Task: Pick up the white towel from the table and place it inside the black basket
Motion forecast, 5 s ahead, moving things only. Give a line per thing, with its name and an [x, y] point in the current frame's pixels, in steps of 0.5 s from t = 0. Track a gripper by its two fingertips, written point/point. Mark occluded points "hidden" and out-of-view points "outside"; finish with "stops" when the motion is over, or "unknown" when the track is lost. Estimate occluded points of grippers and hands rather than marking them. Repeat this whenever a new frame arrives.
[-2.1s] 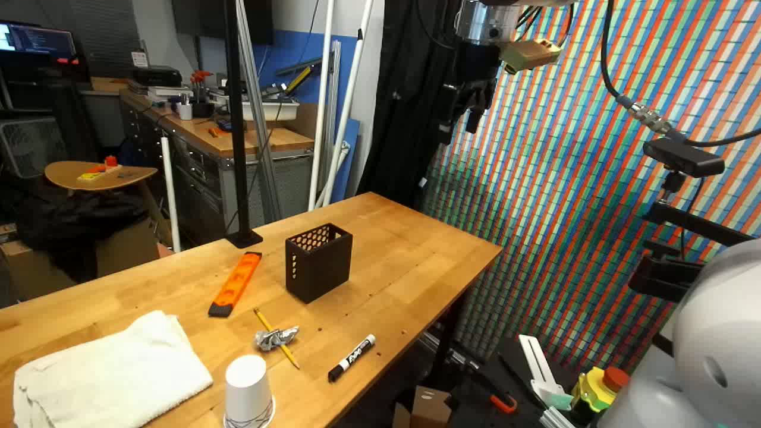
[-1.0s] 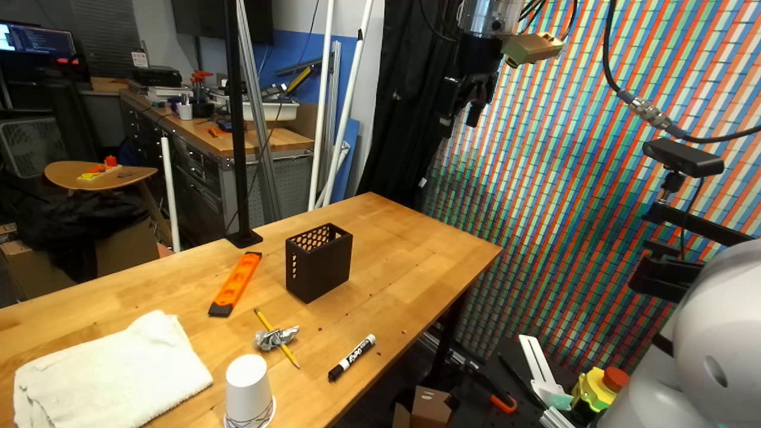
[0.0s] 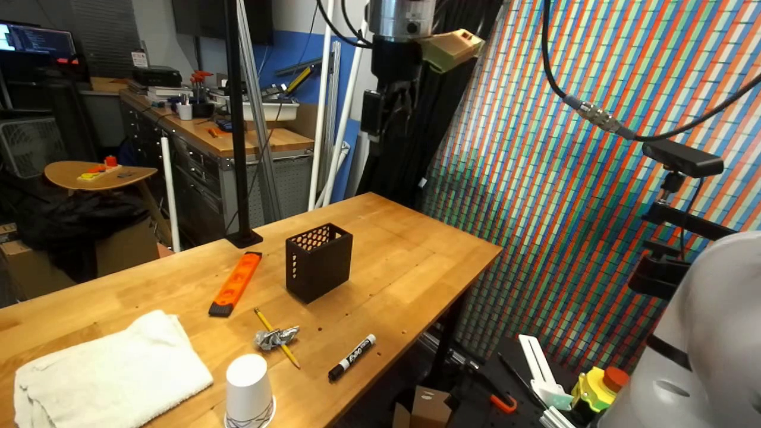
white towel: [112, 377] [112, 377] [112, 377] [112, 377] [112, 377] [112, 377] [111, 378] [107, 383] [108, 375] [129, 309] [208, 231]
gripper: [401, 135]/[379, 153] [318, 135]/[293, 157] [240, 153]/[206, 178] [166, 197]/[127, 234] [110, 254]/[72, 302] [92, 320]/[55, 374] [123, 356]/[93, 408] [105, 378]/[88, 406] [95, 359]/[90, 367] [116, 288]/[111, 294] [204, 200]/[200, 204]

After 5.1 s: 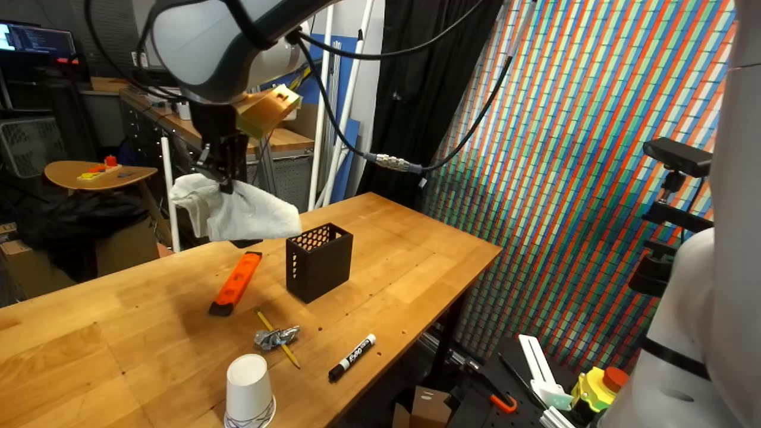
white towel: [233, 209] [306, 191] [334, 200] [337, 214] [335, 226] [332, 238] [329, 236] stops
gripper: [229, 188]/[225, 192] [308, 167]/[306, 170] [333, 182]/[331, 185] [339, 199]/[337, 202] [336, 208]/[333, 211] [328, 227]/[325, 230] [326, 237]/[323, 240] [327, 249]/[324, 251] [328, 257]/[325, 259] [334, 235]/[327, 241] [349, 189]/[328, 200]

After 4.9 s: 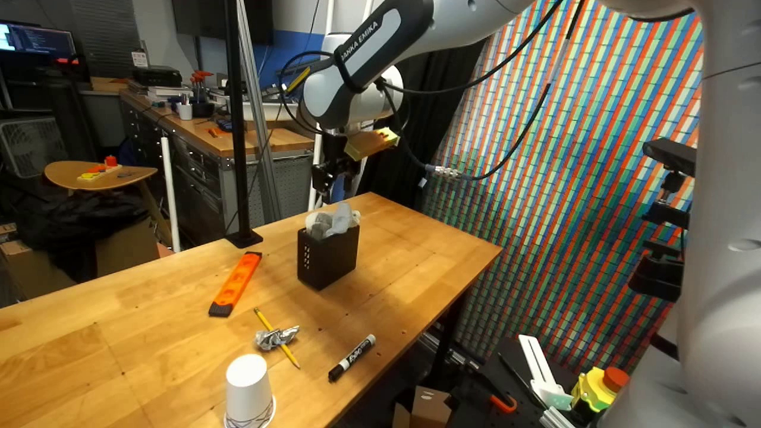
gripper: [346, 193]/[328, 204] [359, 183]/[338, 194] [361, 193]/[338, 205] [353, 209]/[345, 214] [346, 211]/[344, 212] [327, 216]/[326, 217] [328, 223]/[327, 224] [327, 226]/[326, 227] [327, 236]/[326, 237] [330, 247]/[329, 248] [337, 237]/[336, 238]

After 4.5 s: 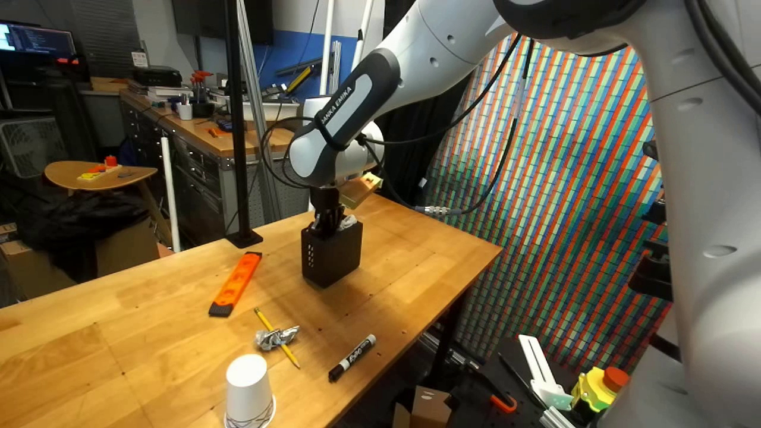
white towel: [332, 239] [335, 238] [339, 236] [341, 236] [341, 237] [341, 238] [342, 239] [346, 240] stops
black perforated basket: [331, 251] [334, 249] [338, 247] [341, 246] [341, 246] [341, 246] [342, 246] [346, 246] stops
gripper: [329, 247]/[328, 248] [337, 239]/[335, 240] [342, 204]/[332, 212] [348, 205]/[345, 207] [348, 213]/[348, 214] [349, 228]/[348, 228] [349, 240]/[348, 240] [347, 249]/[347, 249] [351, 245]/[351, 245] [358, 224]/[357, 225] [362, 219]/[362, 219]

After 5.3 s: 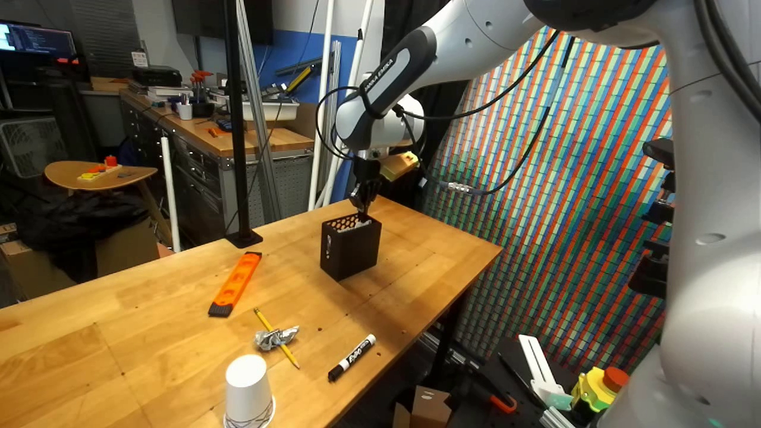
gripper: [363, 218]/[363, 219] [364, 224]/[364, 224] [366, 231]/[365, 232] [365, 237]/[364, 238] [360, 240]/[360, 241] [358, 240]/[358, 240] [347, 242]/[346, 242] [347, 245]/[347, 245] [350, 249]/[349, 249] [352, 254]/[352, 254] [354, 242]/[354, 242]

